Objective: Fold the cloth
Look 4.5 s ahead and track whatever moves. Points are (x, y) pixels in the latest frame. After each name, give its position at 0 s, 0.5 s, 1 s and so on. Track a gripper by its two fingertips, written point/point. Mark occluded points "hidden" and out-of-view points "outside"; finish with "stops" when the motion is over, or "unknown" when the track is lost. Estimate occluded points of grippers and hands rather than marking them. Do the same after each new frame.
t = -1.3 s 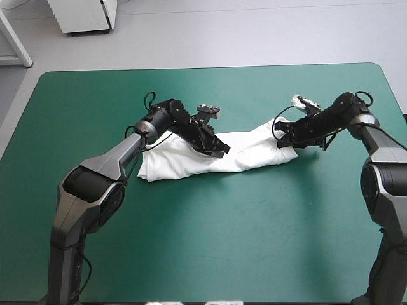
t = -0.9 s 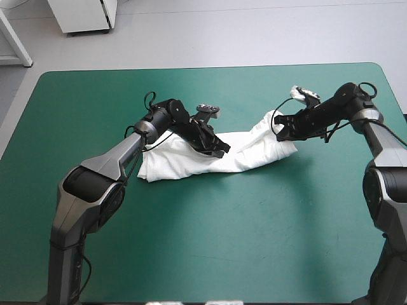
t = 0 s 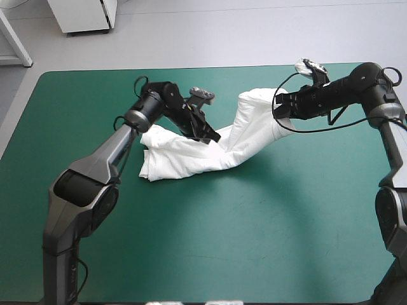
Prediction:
white cloth: (214, 139) (205, 136) (186, 141) (185, 145) (184, 149) (183, 151) (183, 151) (197, 152) (261, 155) (321, 157)
left gripper: (220, 137)/(216, 142) (137, 82)/(137, 91) (86, 63)/(96, 88) (82, 63)/(90, 92) (78, 63)/(85, 97) stops
right gripper: (273, 111)/(274, 116) (248, 107)/(249, 112) (196, 117)/(198, 122) (209, 112)/(211, 117) (222, 107)/(224, 113) (227, 116)/(231, 122) (218, 137)/(222, 142) (225, 147)/(227, 153) (294, 153)/(296, 158) (359, 158)/(361, 163)

